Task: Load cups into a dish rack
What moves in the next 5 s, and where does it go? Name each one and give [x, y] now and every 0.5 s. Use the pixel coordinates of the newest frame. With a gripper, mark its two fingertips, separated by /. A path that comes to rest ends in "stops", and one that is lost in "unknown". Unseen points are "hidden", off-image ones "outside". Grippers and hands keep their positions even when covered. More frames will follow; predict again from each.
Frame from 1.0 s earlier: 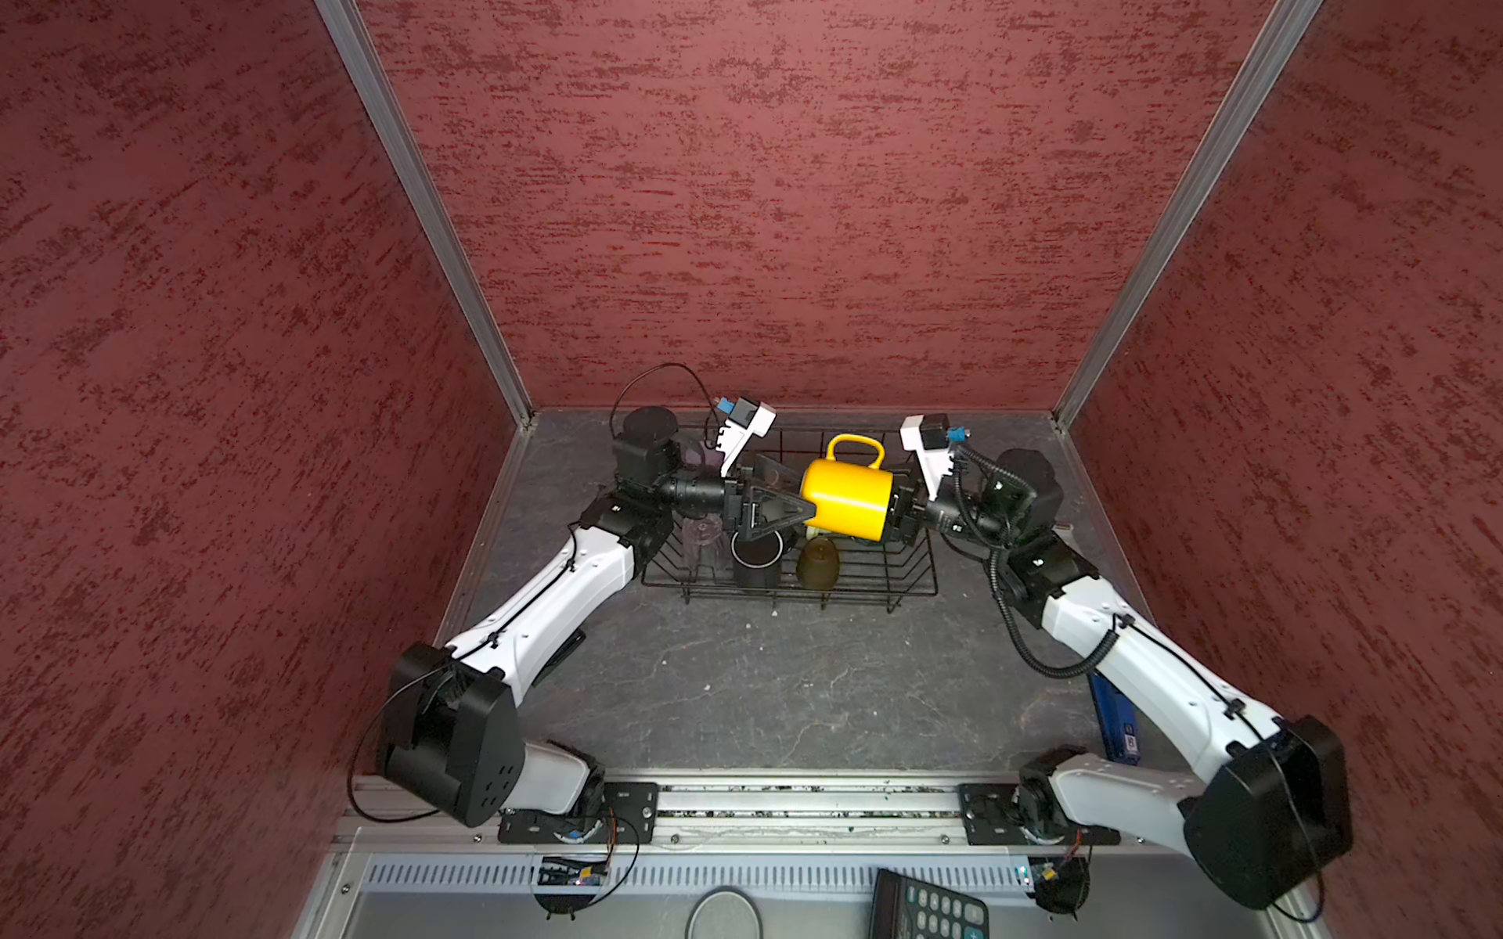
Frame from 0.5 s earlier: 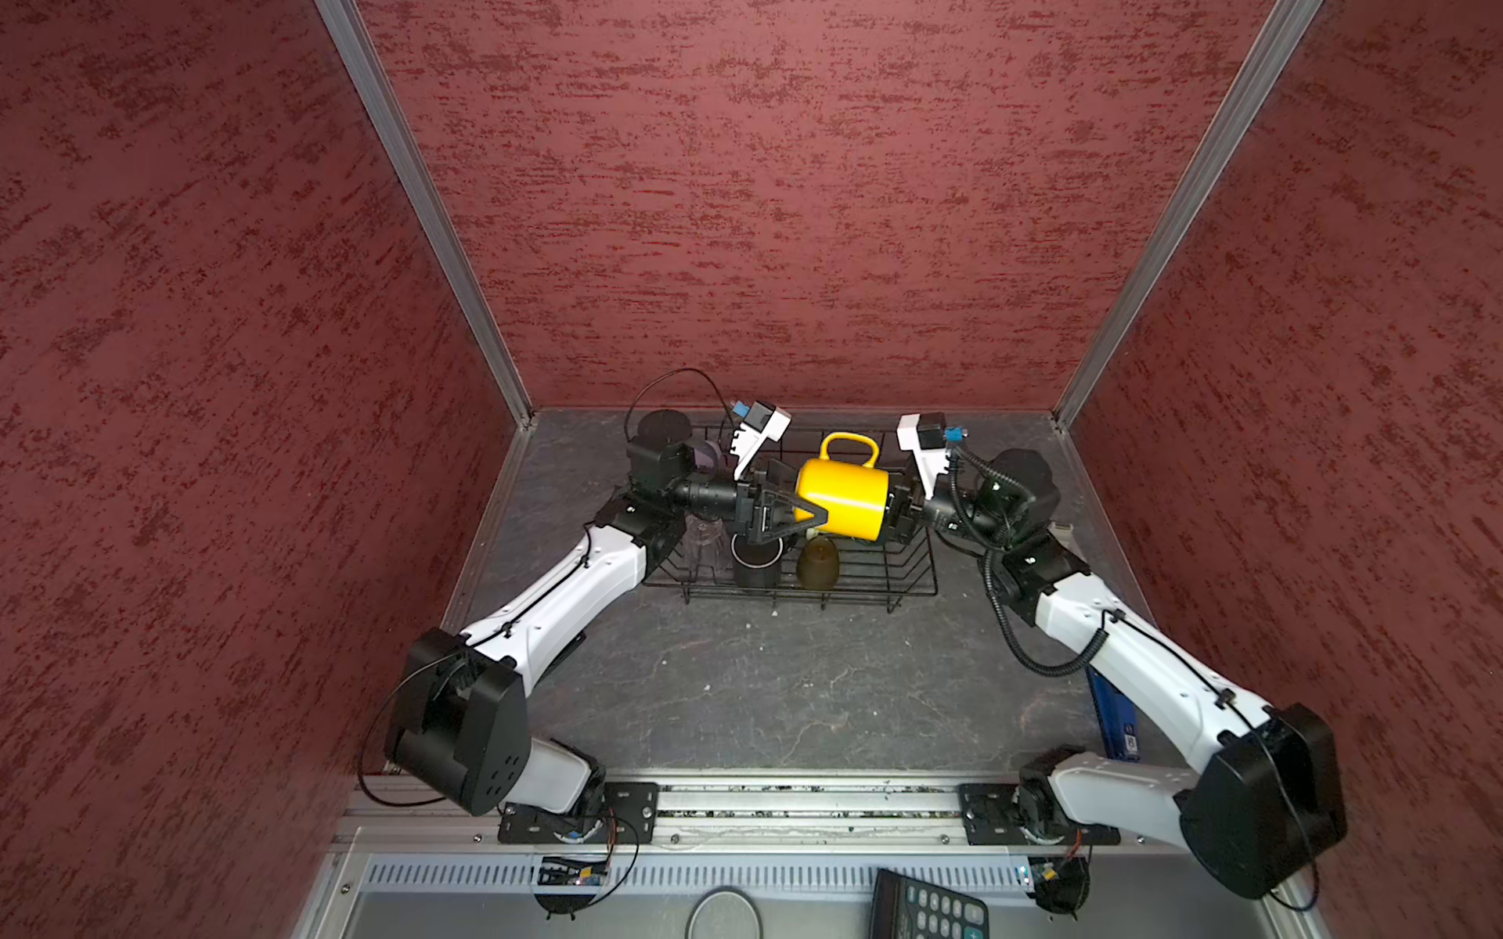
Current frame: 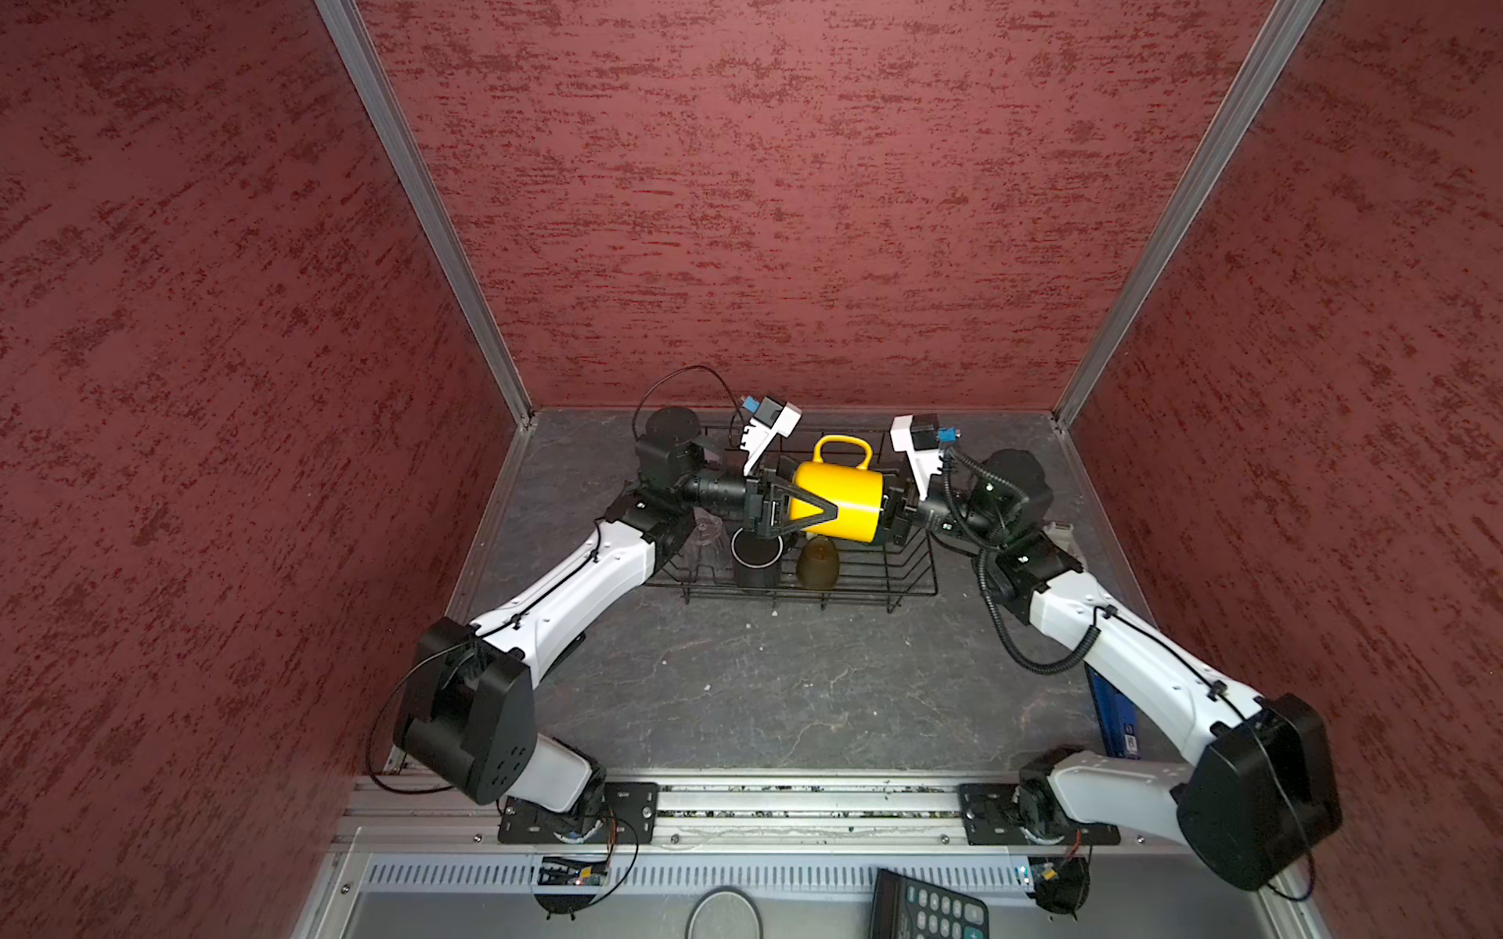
yellow mug: [836, 495] [835, 495] [834, 495] [833, 496] [831, 496] [834, 486] [856, 493] [869, 554] stops
robot's left gripper: [837, 490]/[836, 513] [839, 487]/[837, 509] [847, 497]/[842, 522] [846, 500]/[843, 523] [848, 498]/[844, 517] [840, 487]/[844, 503] [855, 488]/[883, 512] [850, 538]/[879, 578] [850, 519]/[875, 564] [862, 526]/[882, 574] [862, 531]/[880, 578]
robot's right gripper: [832, 480]/[833, 476] [832, 478]/[833, 474] [827, 481]/[828, 476] [824, 482]/[826, 478] [821, 488]/[825, 475] [838, 487]/[856, 457] [931, 456]/[982, 456] [969, 472]/[1015, 490] [969, 477]/[1012, 495] stops

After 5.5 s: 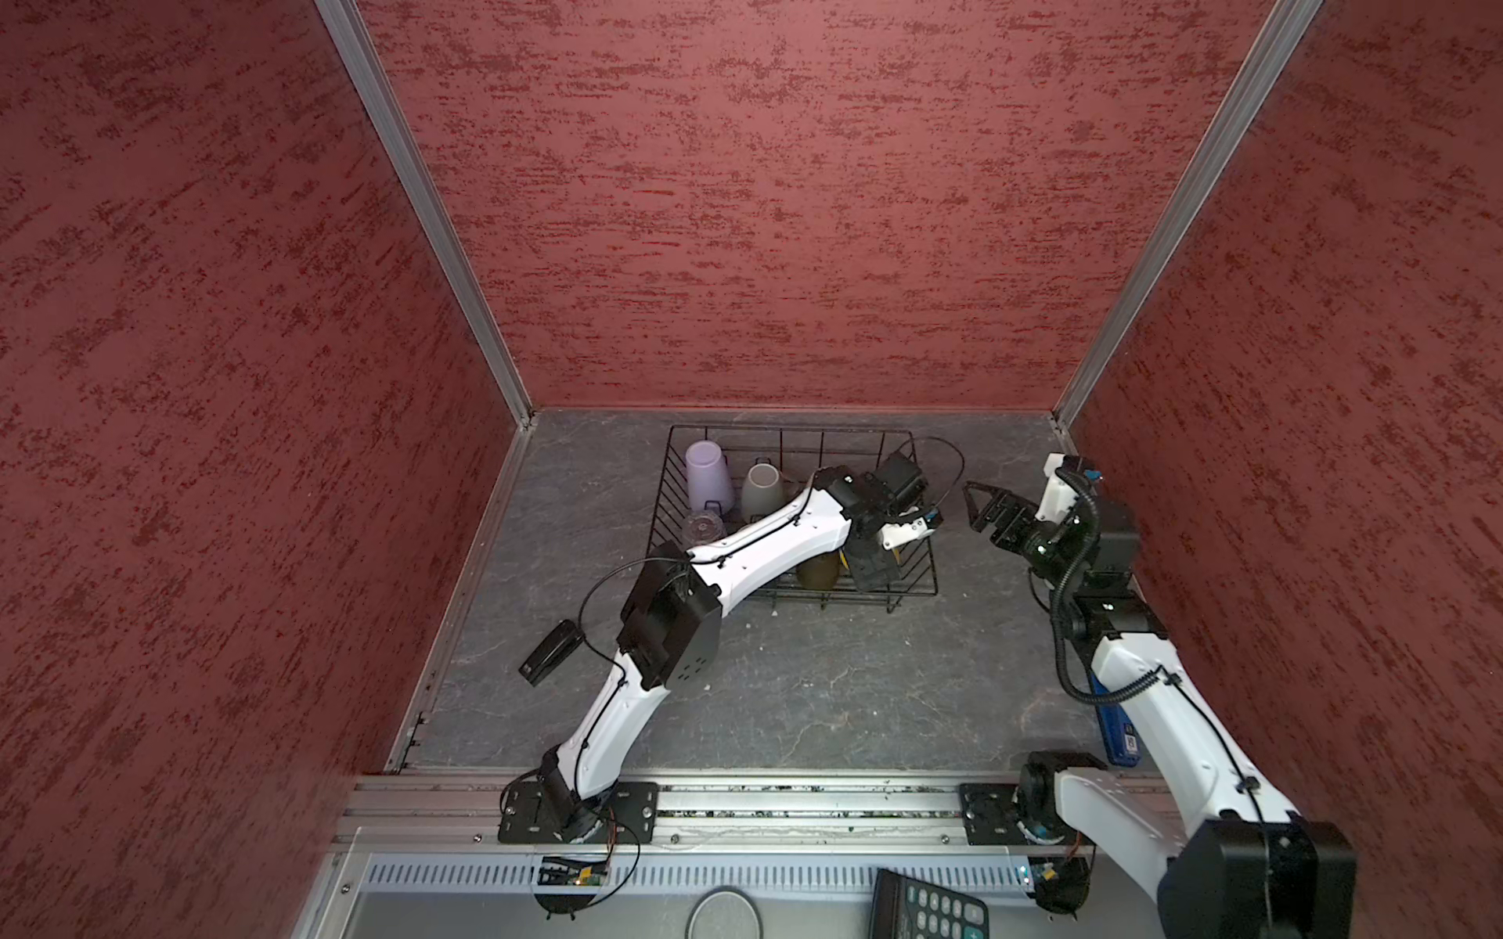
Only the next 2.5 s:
robot's left gripper: [859, 533]/[878, 580] [854, 535]/[872, 581] [855, 528]/[875, 581] [855, 498]/[886, 551] [663, 458]/[726, 481] [551, 549]/[613, 539]
robot's right gripper: [967, 485]/[1007, 503] [966, 485]/[1006, 503] [967, 486]/[1007, 505] [966, 485]/[1007, 501] [986, 508]/[1039, 523] [990, 531]/[1046, 545]

